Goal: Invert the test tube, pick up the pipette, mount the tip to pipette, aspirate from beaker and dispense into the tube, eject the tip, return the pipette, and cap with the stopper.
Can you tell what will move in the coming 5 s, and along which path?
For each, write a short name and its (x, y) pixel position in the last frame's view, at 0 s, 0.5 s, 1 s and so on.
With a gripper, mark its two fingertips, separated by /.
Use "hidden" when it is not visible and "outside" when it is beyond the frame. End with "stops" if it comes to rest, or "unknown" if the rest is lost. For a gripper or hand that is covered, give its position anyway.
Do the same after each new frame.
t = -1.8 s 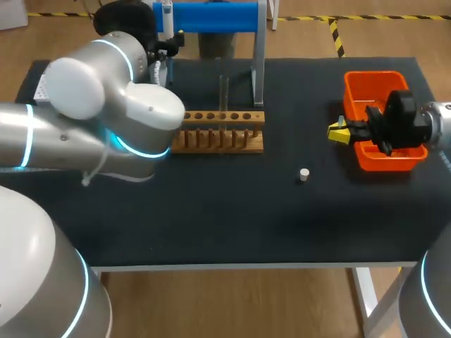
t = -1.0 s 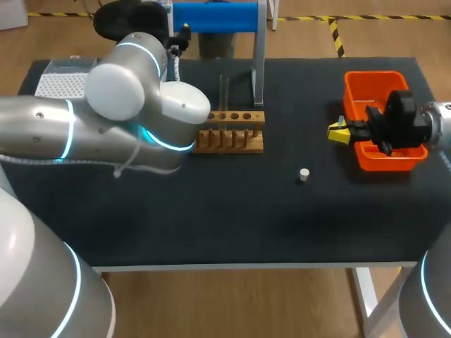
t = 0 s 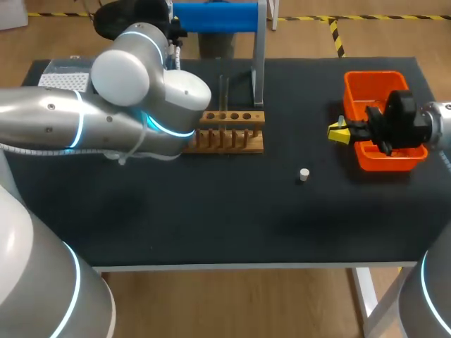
white and blue pipette: (168, 30) (168, 30) (168, 30) (168, 29) (170, 25) (171, 21) (173, 17) (171, 16) (173, 16) (184, 28) (200, 35)
robot's left gripper: (158, 18)/(173, 19) (159, 18)/(175, 18) (160, 18)/(175, 18) (161, 17)/(175, 18) (163, 18)/(172, 18) (161, 4)/(170, 4) outside outside outside (187, 9)/(193, 14) (204, 16)/(209, 21)

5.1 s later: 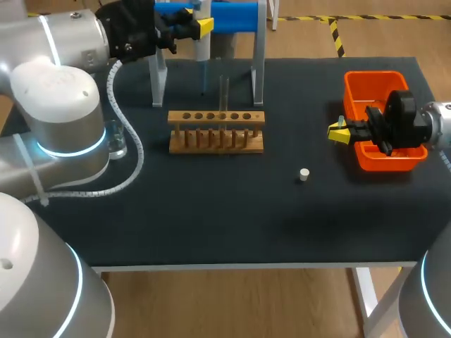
white and blue pipette: (203, 37) (221, 28) (235, 27) (244, 29) stops
translucent blue pipette tip: (340, 128) (340, 128) (340, 128) (340, 128) (340, 128) (340, 128) (337, 127) (323, 124) (298, 118) (278, 115) (263, 112)
robot's left gripper: (207, 15)/(213, 20) (226, 4)/(231, 9) (242, 2)/(247, 8) (251, 2)/(257, 8) stops
robot's right gripper: (327, 134)/(326, 132) (327, 134)/(326, 132) (327, 134)/(326, 132) (327, 134)/(326, 132) (327, 134)/(326, 132) (327, 134)/(326, 132) (327, 134)/(326, 132) (311, 128)/(310, 126) (284, 121)/(284, 119) (267, 119)/(266, 118) (251, 117)/(251, 115)

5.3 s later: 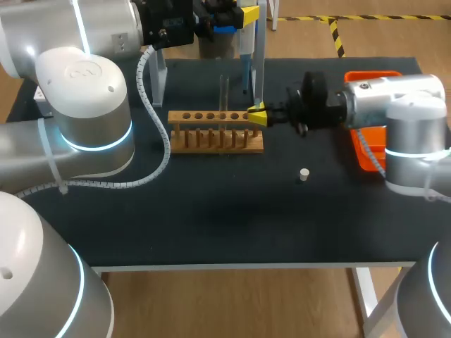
translucent blue pipette tip: (256, 112) (249, 111) (248, 109) (246, 108) (244, 107) (244, 106) (244, 105) (243, 104) (242, 102) (242, 99) (242, 97)
robot's right gripper: (246, 117)/(245, 115) (238, 115)/(237, 113) (234, 114)/(233, 112) (234, 111)/(233, 110) (232, 111)/(232, 109) (232, 109)/(232, 108) (232, 108)/(232, 107) (230, 109)/(230, 107) (231, 108)/(230, 106) (230, 104)/(229, 102) (230, 99)/(230, 97)

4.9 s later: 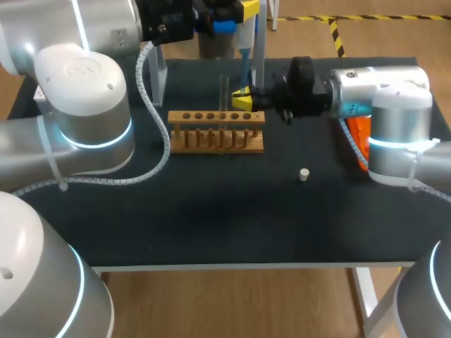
white and blue pipette: (247, 24) (246, 26) (246, 29) (246, 29) (246, 29) (245, 28) (209, 38) (162, 46) (122, 53) (102, 54) (93, 54)
translucent blue pipette tip: (242, 97) (242, 99) (243, 100) (243, 100) (243, 100) (242, 100) (206, 107) (165, 114) (134, 118) (117, 117) (110, 117)
robot's left gripper: outside/(258, 4) (253, 2)/(258, 7) (253, 2)/(258, 8) (253, 2)/(258, 8) (253, 2)/(258, 8) (251, 2)/(257, 7) (213, 13)/(219, 19) (162, 21)/(169, 27) (121, 31)/(128, 37) (98, 32)/(105, 38) (91, 33)/(97, 39)
robot's right gripper: (230, 100)/(229, 98) (232, 104)/(230, 95) (250, 127)/(244, 101) (266, 138)/(258, 109) stops

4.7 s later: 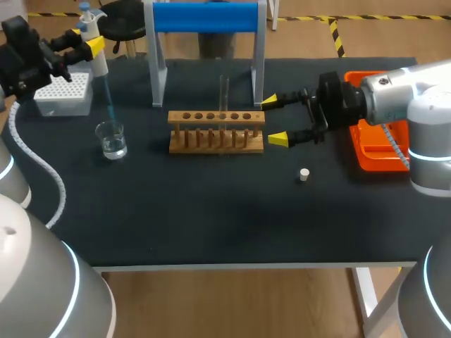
robot's right gripper: (266, 138)/(259, 109) (266, 138)/(259, 109) (266, 138)/(259, 109) (265, 139)/(258, 110) (226, 144)/(223, 111) (189, 149)/(190, 115) (167, 152)/(173, 120) (152, 151)/(163, 122) (141, 151)/(153, 122) (139, 155)/(152, 126) (138, 156)/(151, 128)

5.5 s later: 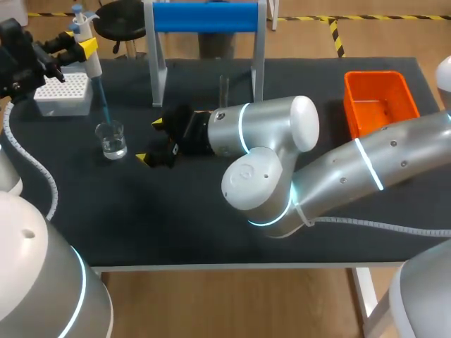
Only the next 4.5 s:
white and blue pipette: (89, 55) (90, 58) (91, 67) (92, 73) (95, 80) (95, 84) (96, 87) stops
translucent blue pipette tip: (108, 117) (107, 120) (108, 125) (108, 130) (111, 134) (112, 137) stops
robot's left gripper: (89, 34)/(95, 40) (89, 37)/(96, 42) (89, 47)/(96, 52) (90, 54)/(96, 59) (94, 62)/(100, 67) (93, 67)/(99, 71) (94, 69)/(100, 74) stops
robot's right gripper: (137, 157)/(151, 129) (137, 157)/(151, 129) (137, 157)/(151, 129) (137, 157)/(151, 129) (137, 157)/(151, 129) (137, 157)/(151, 129) (137, 157)/(151, 129) (137, 157)/(151, 129) (137, 157)/(151, 129) (132, 151)/(143, 121)

